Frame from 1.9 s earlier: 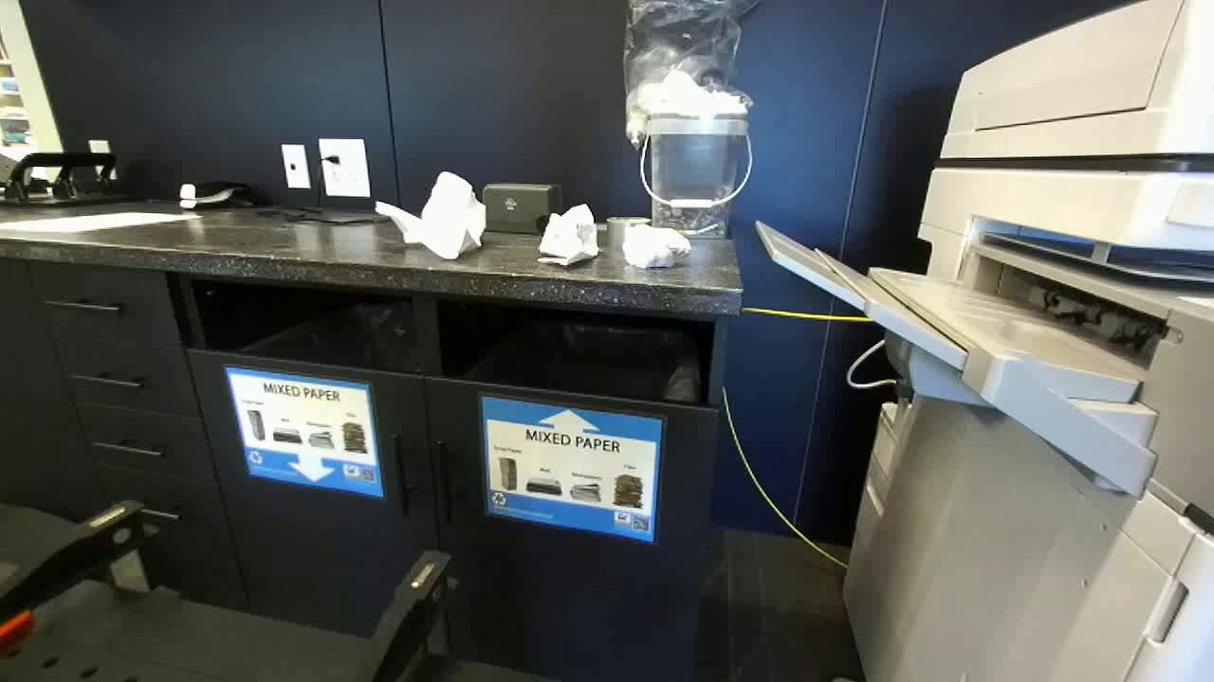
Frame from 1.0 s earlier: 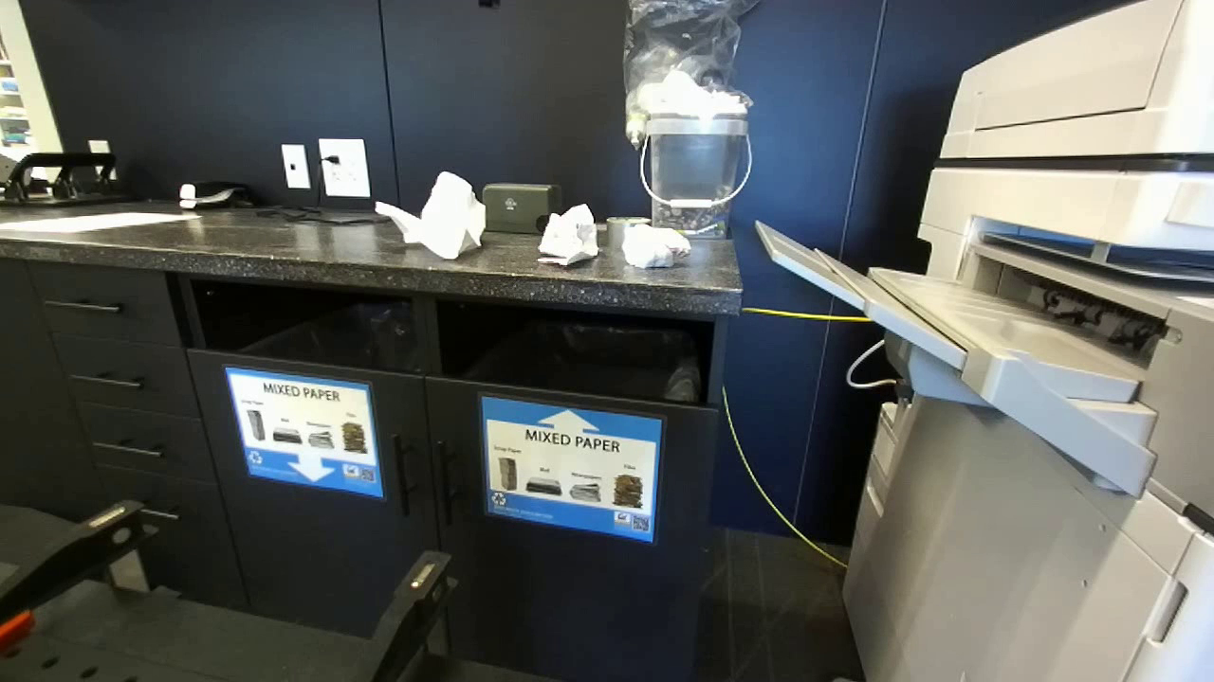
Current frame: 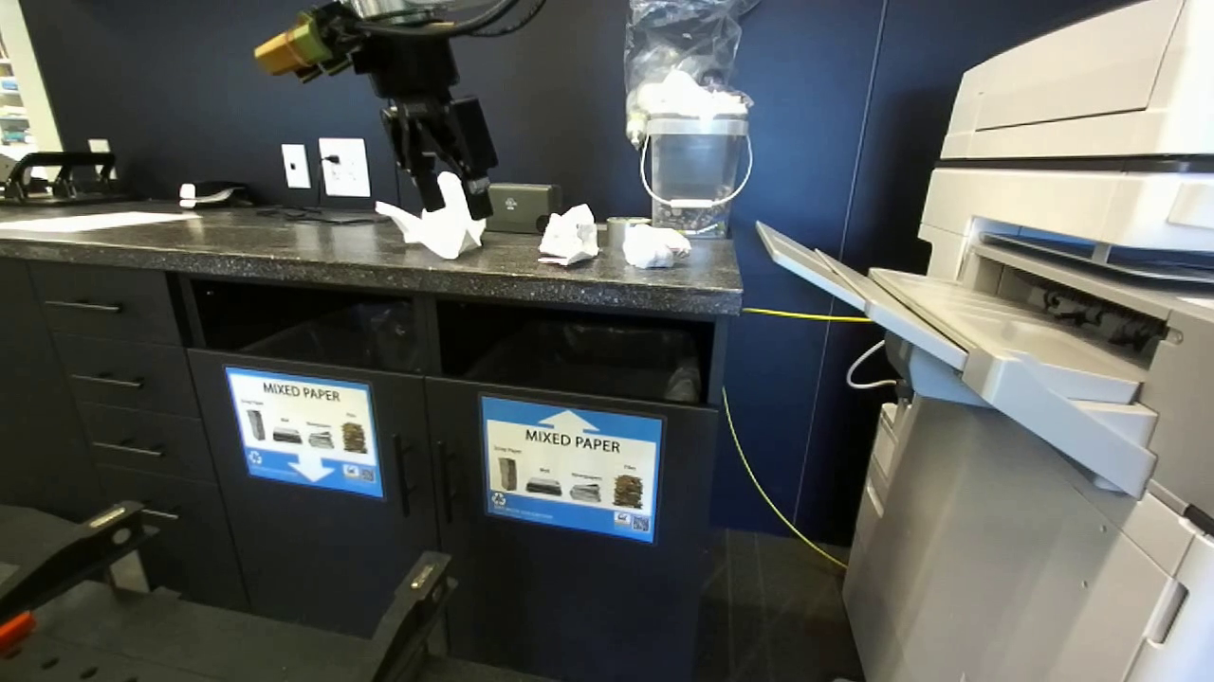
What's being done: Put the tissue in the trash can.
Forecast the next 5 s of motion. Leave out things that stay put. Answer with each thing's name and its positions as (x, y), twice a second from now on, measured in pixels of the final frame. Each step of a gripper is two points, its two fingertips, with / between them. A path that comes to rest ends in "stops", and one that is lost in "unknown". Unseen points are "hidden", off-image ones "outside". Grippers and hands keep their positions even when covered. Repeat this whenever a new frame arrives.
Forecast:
gripper: (484, 215)/(439, 209) (495, 213)/(472, 208) (525, 239)/(513, 229) (561, 199)/(554, 191) (561, 221)/(554, 212) (549, 227)/(530, 217) (557, 227)/(529, 219) (571, 220)/(537, 216) (589, 228)/(552, 226) (596, 238)/(562, 237) (593, 239)/(579, 239)

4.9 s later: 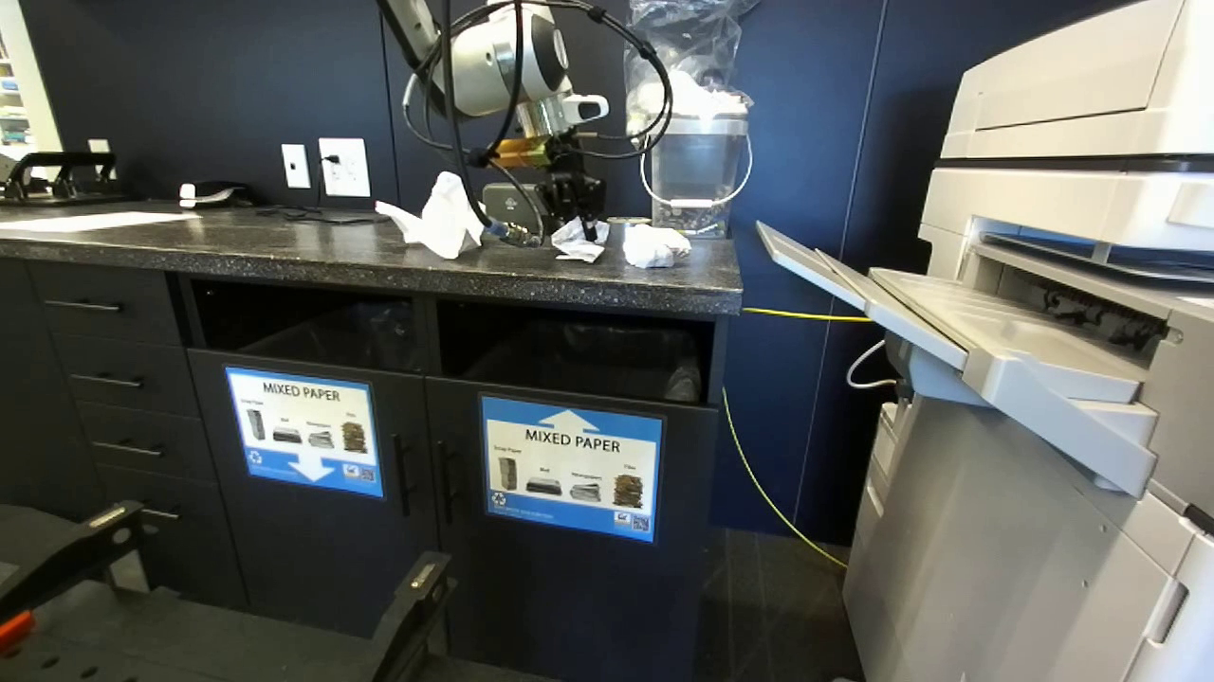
crumpled white tissue: (579, 239) (580, 240) (582, 243) (570, 249) (549, 257) (509, 298) (412, 385) (342, 377) (328, 424) (332, 417) (393, 371)
gripper: (594, 240)/(577, 239) (590, 240)/(584, 240) (589, 244)/(583, 245) (575, 252)/(568, 252) (560, 258)/(552, 258) (524, 291)/(515, 290) (430, 366)/(420, 361) (354, 355)/(343, 351) (331, 400)/(318, 397) (322, 395)/(310, 394) (377, 343)/(365, 343)

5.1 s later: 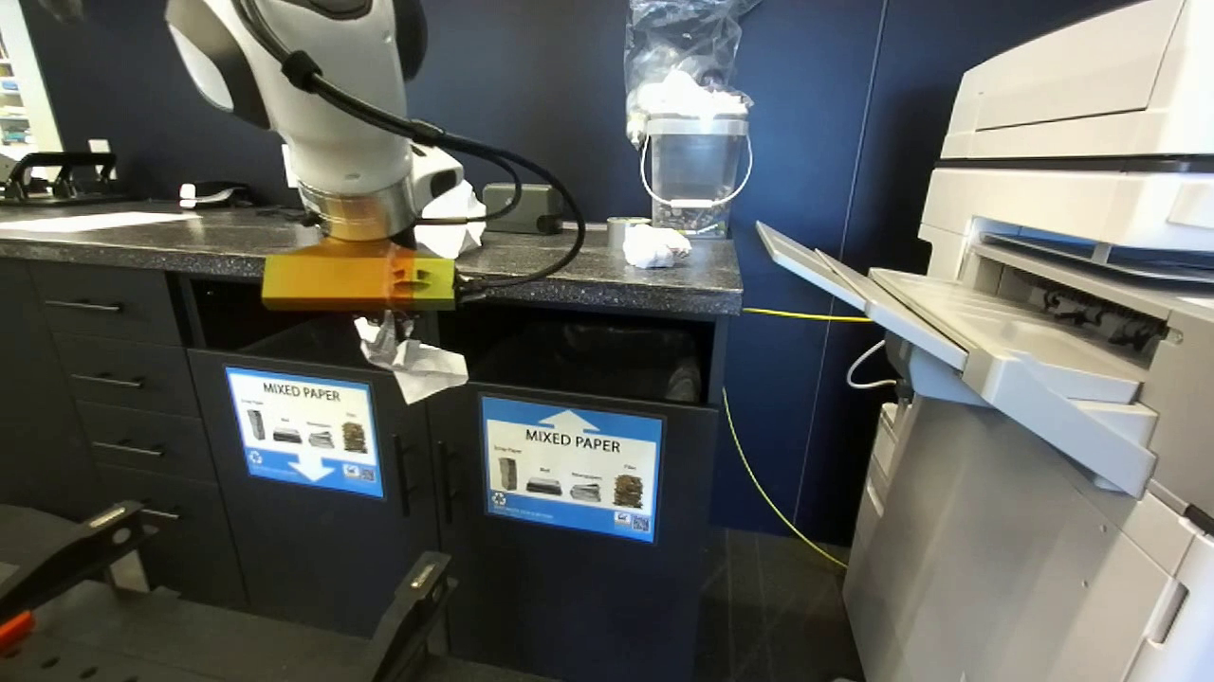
crumpled white tissue: (410, 358) (457, 430) (486, 474) hidden hidden hidden hidden hidden hidden hidden hidden
gripper: (398, 337)/(387, 337) (437, 412)/(427, 412) (468, 481)/(458, 481) (530, 466)/(521, 464) (521, 447)/(514, 444) (530, 413)/(523, 410) (522, 394)/(516, 390) (515, 391)/(509, 386) (511, 384)/(507, 378) (509, 357)/(504, 352) (489, 354)/(485, 349)

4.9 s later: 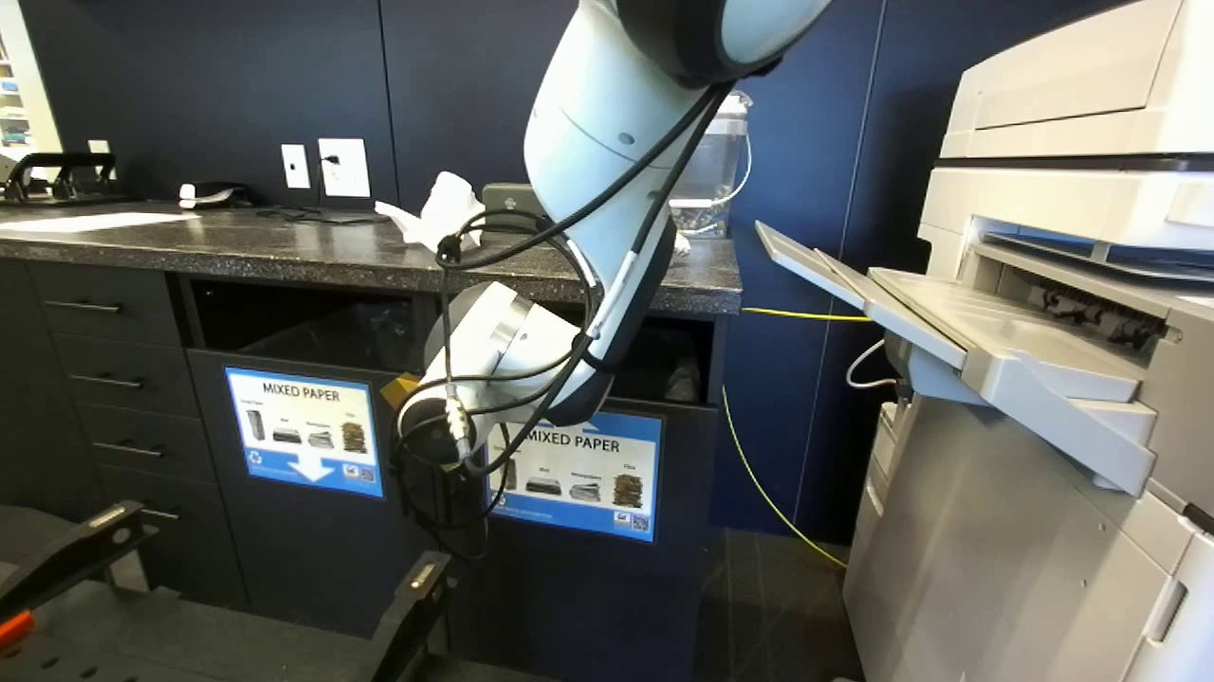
gripper: (492, 355)/(488, 350) (483, 338)/(478, 333) (513, 333)/(508, 329) (538, 340)/(534, 336) (523, 343)/(518, 340) (508, 342)/(502, 340) (530, 348)/(498, 342) (544, 356)/(495, 351) (550, 357)/(501, 353) (585, 360)/(535, 358) (637, 385)/(585, 382)

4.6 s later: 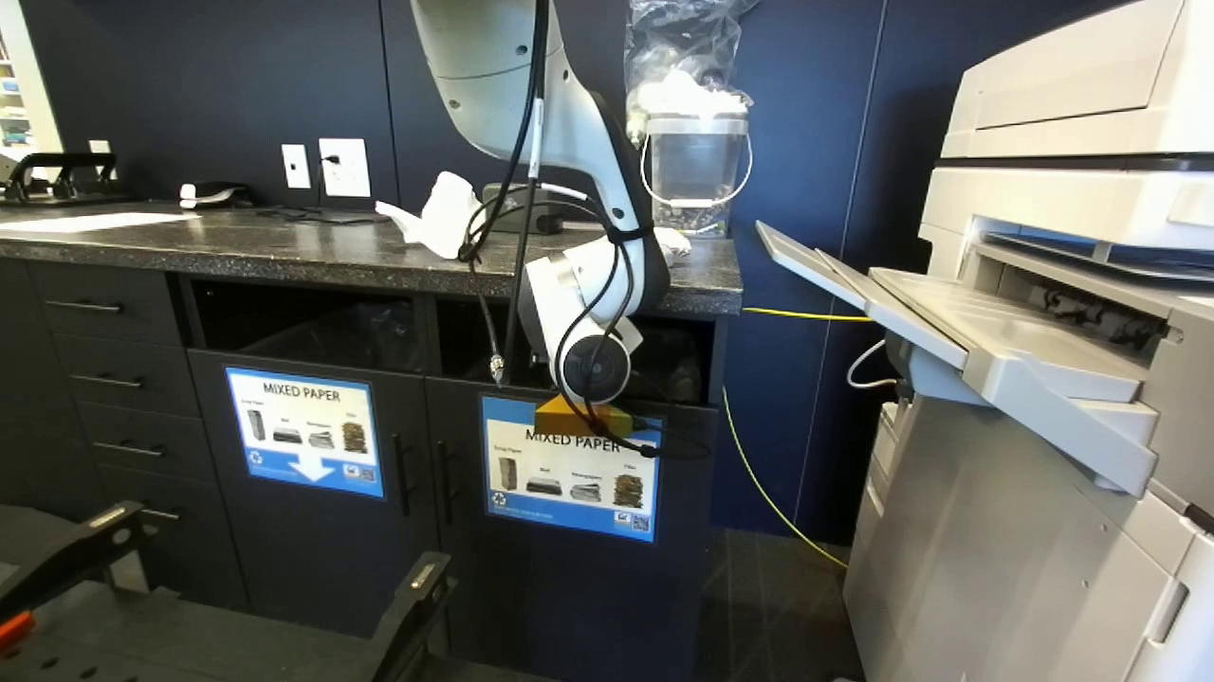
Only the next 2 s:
gripper: (593, 364)/(544, 361) (652, 386)/(599, 384) (692, 360)/(634, 367) (628, 293)/(569, 320) (500, 206)/(436, 235)

